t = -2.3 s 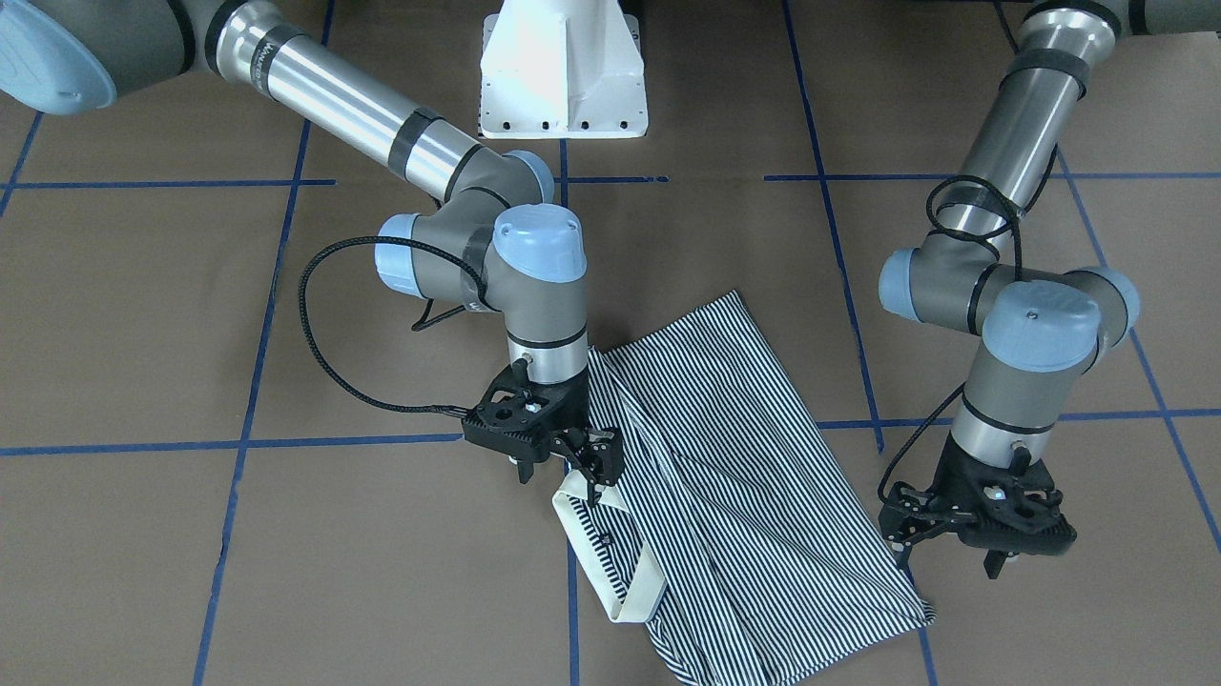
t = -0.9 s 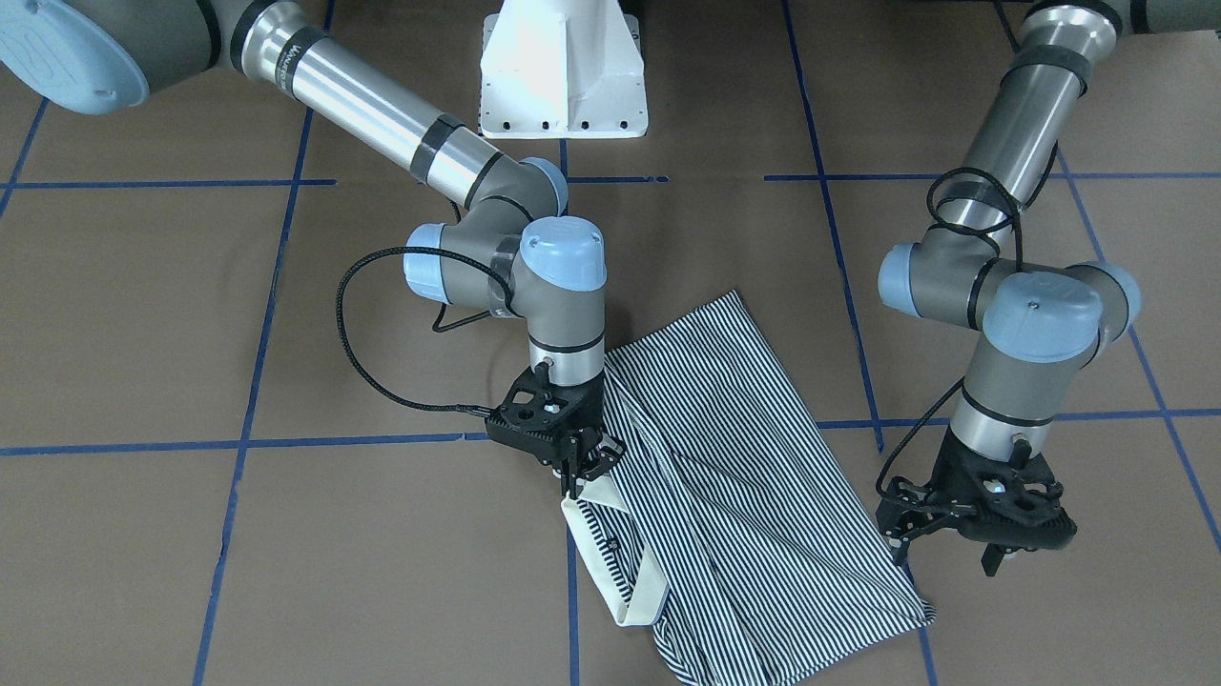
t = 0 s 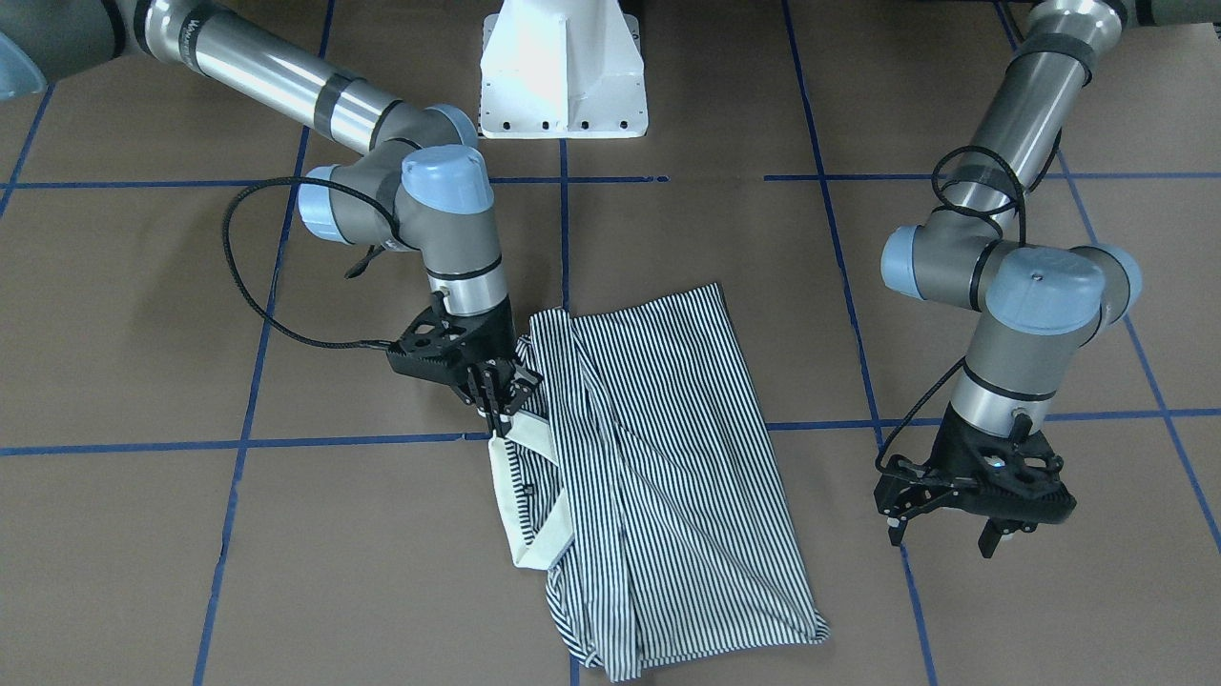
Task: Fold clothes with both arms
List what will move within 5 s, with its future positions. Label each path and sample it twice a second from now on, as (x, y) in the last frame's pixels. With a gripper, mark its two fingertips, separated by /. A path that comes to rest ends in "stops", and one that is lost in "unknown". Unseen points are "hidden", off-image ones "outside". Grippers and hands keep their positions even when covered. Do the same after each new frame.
striped shirt with white collar: (654, 484) (598, 451) (579, 441) (568, 436) stops
robot's left gripper: (980, 552)/(897, 540) (977, 552)/(894, 540) (976, 551)/(892, 539) (975, 551)/(891, 539) (965, 545)/(882, 532) (957, 541)/(875, 526) (954, 531)/(873, 515) stops
robot's right gripper: (503, 433)/(499, 432) (453, 384)/(449, 384) (432, 375)/(429, 374) (442, 368)/(410, 363) (466, 326)/(397, 325) (496, 314)/(427, 314) (516, 304)/(443, 309) (522, 284)/(449, 295) (532, 262)/(474, 277) (528, 265)/(489, 278) (527, 263)/(494, 275)

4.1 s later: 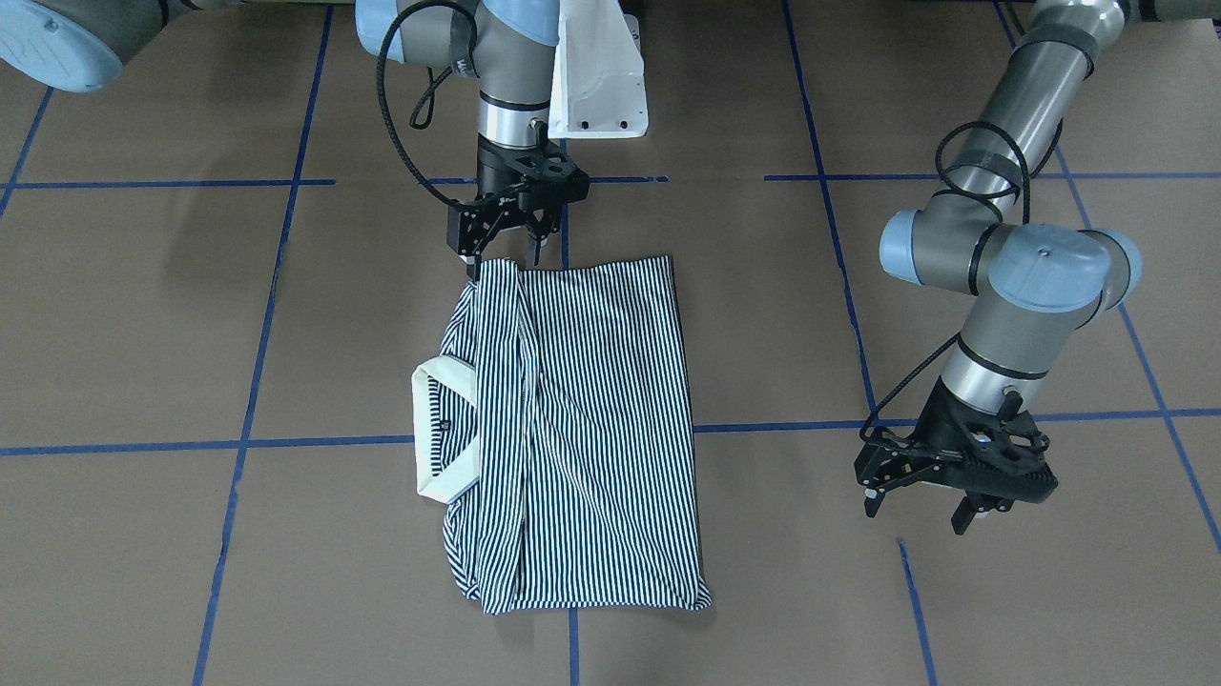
robot's right gripper: (532, 265)/(478, 279) (528, 264)/(491, 277) (526, 263)/(495, 274) (522, 266)/(499, 275) (517, 270)/(499, 277) (510, 274)/(509, 275) (484, 273)/(484, 274) (440, 271)/(439, 271) (437, 267)/(431, 269) (466, 264)/(422, 276) (488, 290)/(444, 302)

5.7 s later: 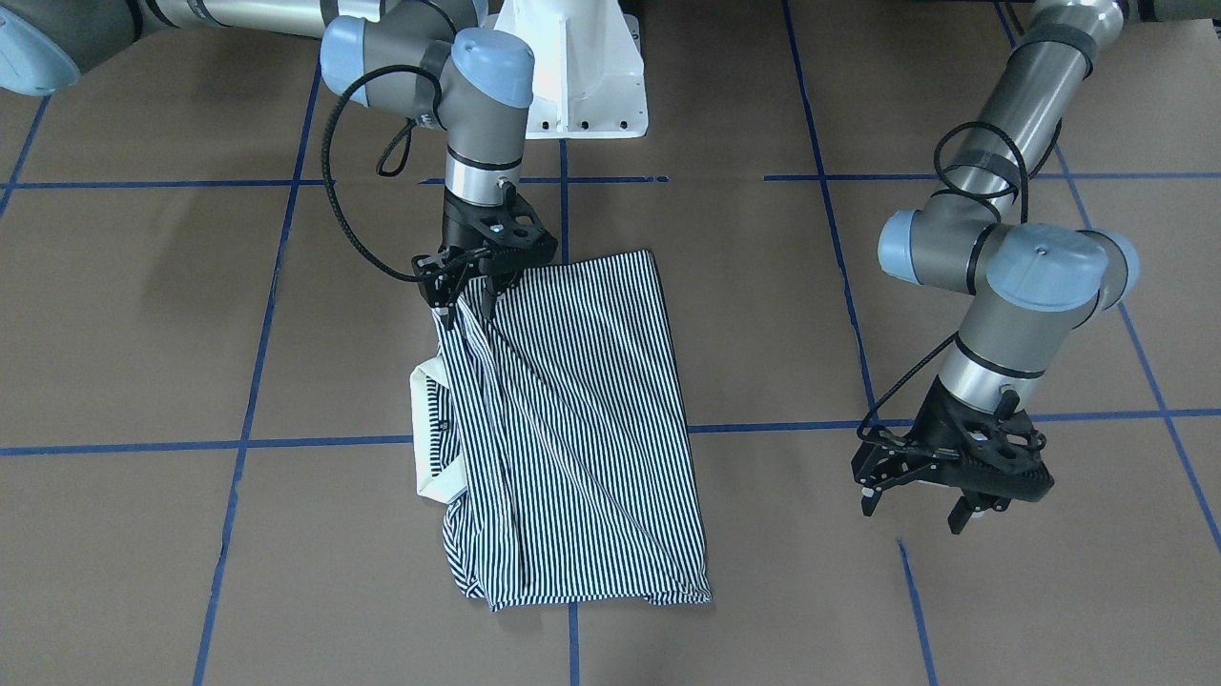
robot's left gripper: (949, 528)/(869, 511) (949, 528)/(868, 511) (950, 528)/(869, 511) (949, 528)/(868, 511) (948, 528)/(868, 511) (950, 527)/(869, 510) (941, 525)/(859, 505) (937, 524)/(855, 502) (928, 513)/(848, 490) (931, 501)/(854, 481) (923, 496)/(847, 478)
robot's right gripper: (489, 316)/(449, 327) (505, 352)/(476, 361) (499, 356)/(478, 362) (477, 362)/(477, 362) (432, 368)/(432, 368) (386, 376)/(364, 381) (382, 360)/(306, 372) (377, 359)/(301, 371) (378, 360)/(301, 374) (424, 354)/(348, 372) (507, 407)/(437, 428)

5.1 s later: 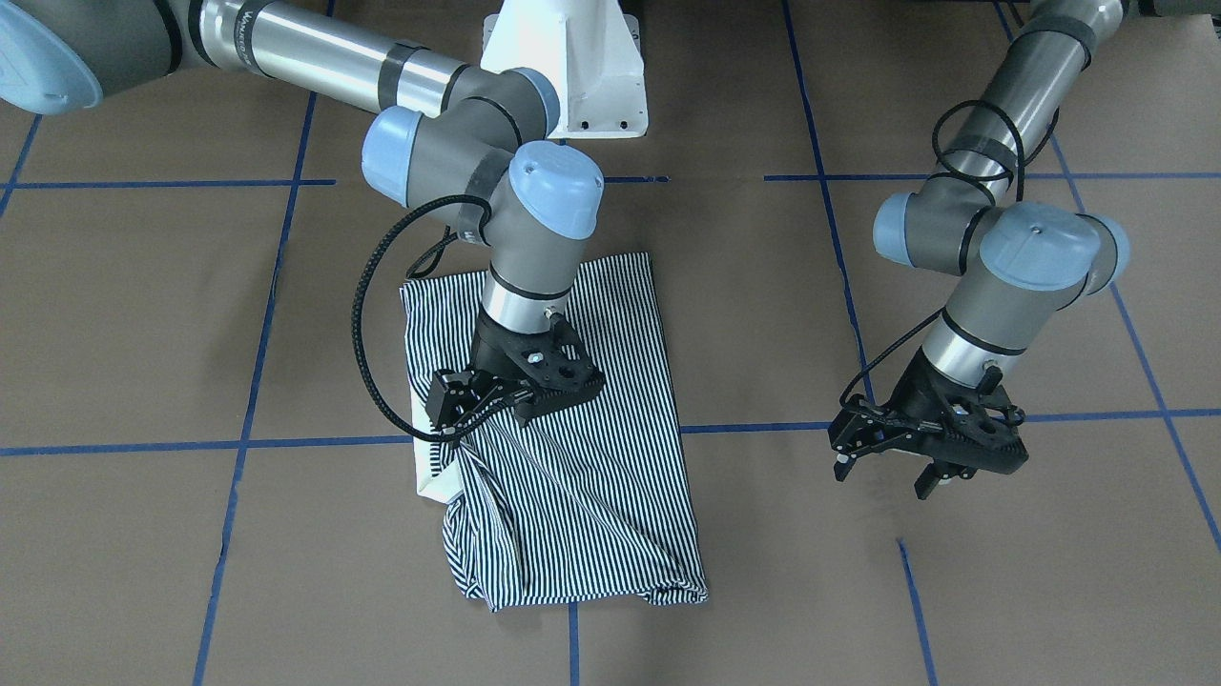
robot's left gripper: (915, 493)/(840, 476) (901, 487)/(828, 470) (893, 483)/(821, 467) (888, 481)/(817, 465) (882, 477)/(811, 462) (879, 476)/(808, 460) (877, 475)/(806, 459) (869, 469)/(798, 451) (817, 418)/(749, 397) (736, 327)/(676, 309) (670, 288)/(639, 286)
robot's right gripper: (520, 424)/(452, 444) (497, 457)/(445, 477) (481, 460)/(444, 474) (481, 453)/(458, 462) (472, 456)/(472, 456) (438, 467)/(438, 467) (379, 458)/(376, 458) (410, 457)/(359, 473) (403, 384)/(320, 401) (363, 309)/(302, 321) (377, 286)/(336, 286)

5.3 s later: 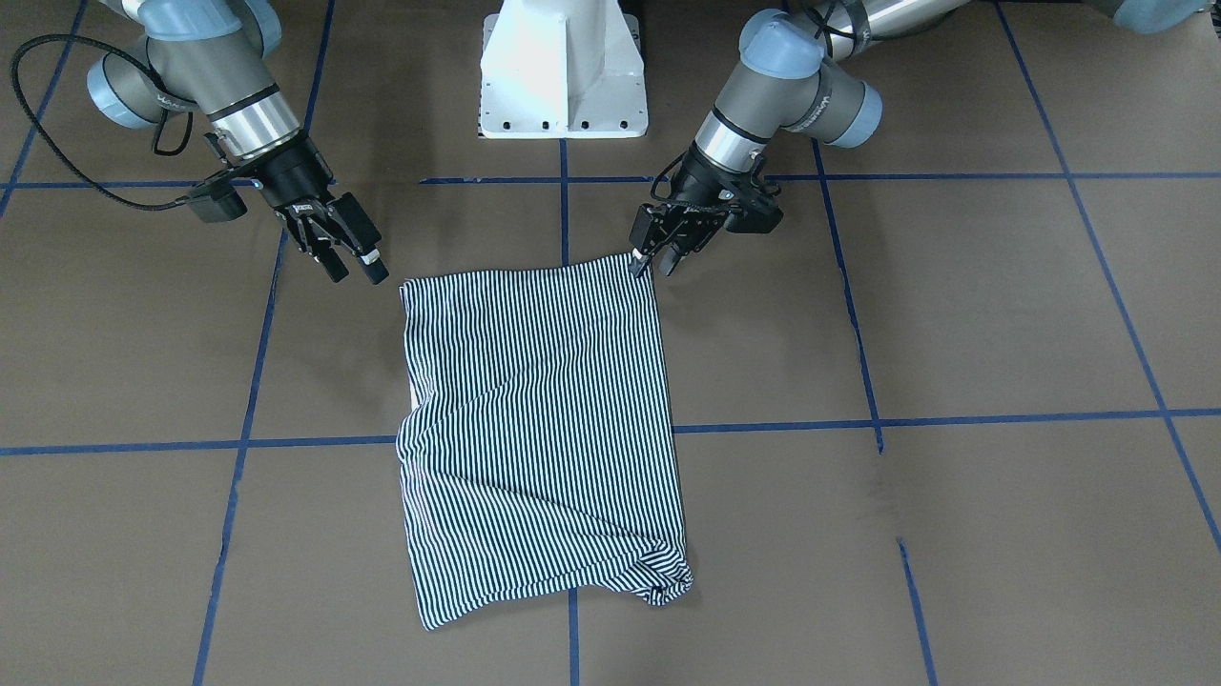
robot's left gripper: (661, 274)/(634, 275) (652, 262)/(625, 263) (651, 260)/(625, 261) (649, 257)/(622, 259) (639, 253)/(617, 254) (637, 254)/(619, 255) (645, 258)/(621, 259) (646, 260)/(625, 262) (637, 263)/(636, 263) stops
robot's right gripper: (383, 283)/(346, 282) (383, 283)/(347, 282) (383, 283)/(347, 282) (383, 283)/(347, 282) (383, 283)/(347, 282) (382, 284)/(346, 282) (381, 284)/(345, 283) (381, 284)/(345, 283) (382, 283)/(346, 282) (427, 279)/(387, 271) (493, 267)/(446, 250)

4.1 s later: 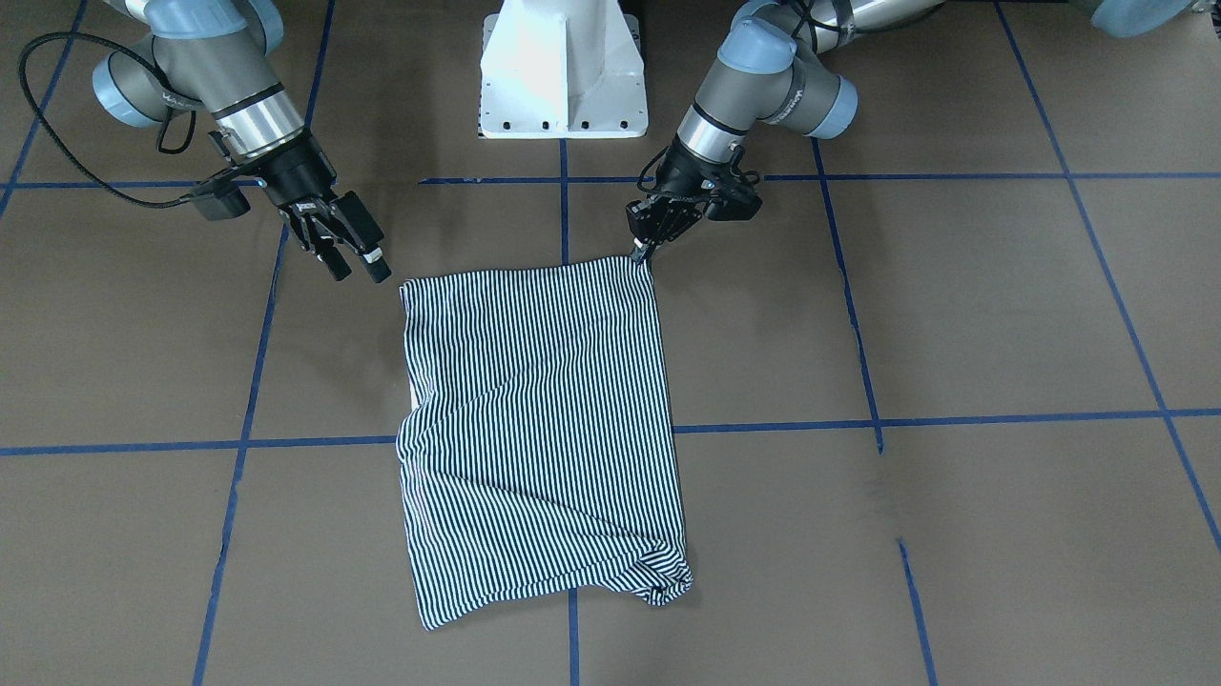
robot's right gripper: (386, 282)/(350, 281) (451, 275)/(408, 263) (500, 268)/(453, 250) (504, 285)/(459, 266) (510, 322)/(465, 300) (507, 318)/(467, 296) (500, 321)/(460, 298) (495, 320)/(455, 296) (491, 319)/(456, 299) (490, 318)/(458, 299) (484, 314)/(467, 304)

